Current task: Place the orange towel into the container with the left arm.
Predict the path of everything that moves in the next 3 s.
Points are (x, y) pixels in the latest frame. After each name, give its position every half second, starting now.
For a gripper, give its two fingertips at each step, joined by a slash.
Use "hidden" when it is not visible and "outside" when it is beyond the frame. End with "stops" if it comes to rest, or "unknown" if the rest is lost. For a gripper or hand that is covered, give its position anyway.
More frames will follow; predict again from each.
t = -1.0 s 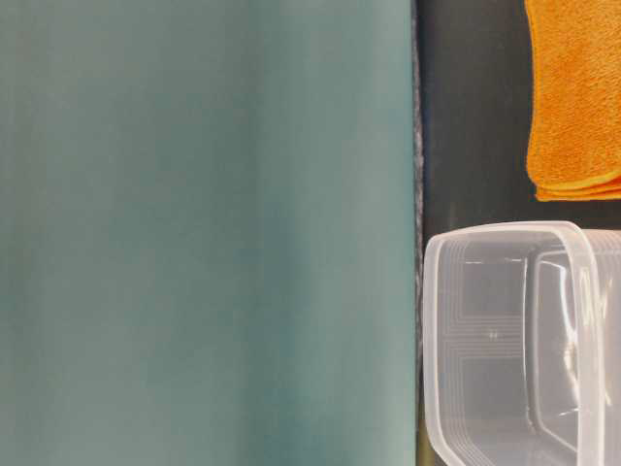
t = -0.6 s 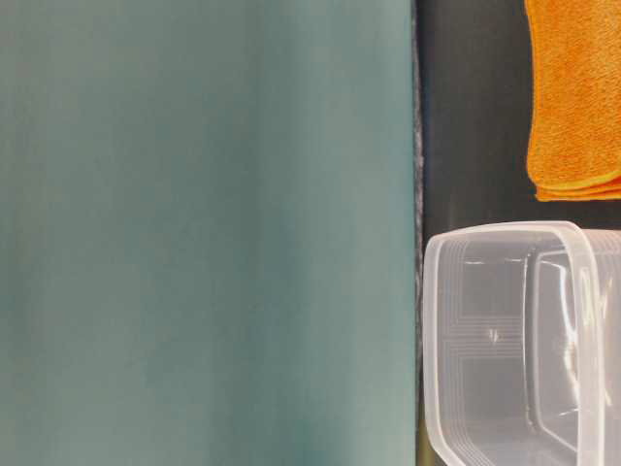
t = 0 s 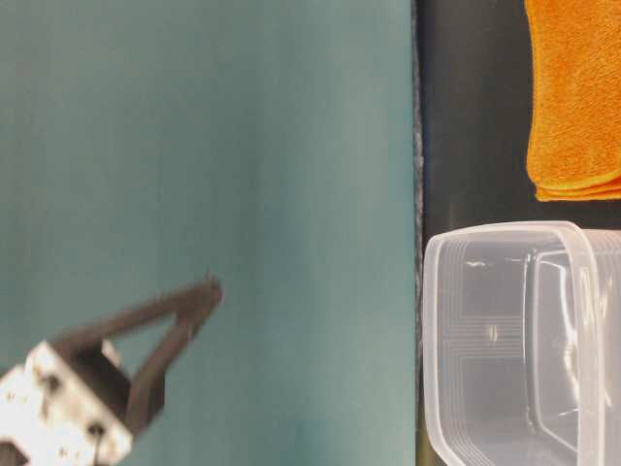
folded orange towel: (579, 95) (579, 95) (579, 95) (580, 93) (579, 90) (463, 84) (335, 284)
black and white robot gripper: (220, 290)/(213, 279) (338, 138)/(333, 124) (491, 38)/(486, 19) (556, 42)/(553, 27) (617, 47)/(617, 35) (424, 53)/(421, 43) (308, 289)/(305, 279)

